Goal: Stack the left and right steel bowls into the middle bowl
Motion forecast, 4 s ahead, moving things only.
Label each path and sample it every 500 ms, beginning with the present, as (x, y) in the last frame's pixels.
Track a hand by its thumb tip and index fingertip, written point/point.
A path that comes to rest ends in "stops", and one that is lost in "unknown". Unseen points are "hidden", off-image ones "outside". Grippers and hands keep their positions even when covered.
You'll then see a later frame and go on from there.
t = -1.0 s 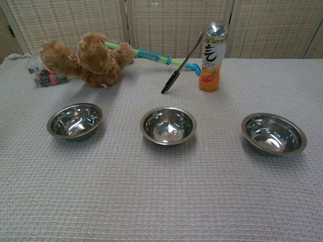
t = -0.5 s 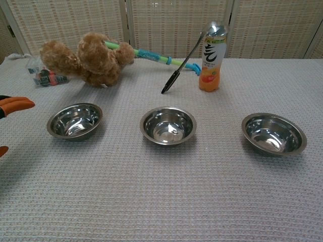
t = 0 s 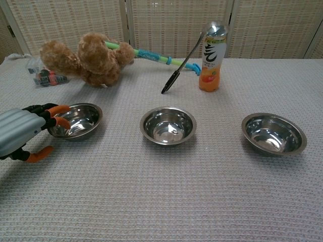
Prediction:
steel bowl: (75, 122) (91, 105) (152, 113) (169, 125) stops
steel bowl: (274, 135) (274, 135) (274, 135) (274, 135) (274, 135) (270, 128) (239, 103) (178, 103) (169, 125)
left robot hand: (52, 148)/(69, 127) (76, 122)/(78, 117) (136, 128)/(137, 125) (142, 138)/(155, 119) (90, 135)/(116, 92) (18, 124)/(41, 79) (6, 118)/(28, 71) outside outside
right robot hand: outside outside outside outside outside (282, 158)/(274, 145) (247, 128)/(248, 123) (192, 124)/(186, 108) (212, 135)/(183, 81)

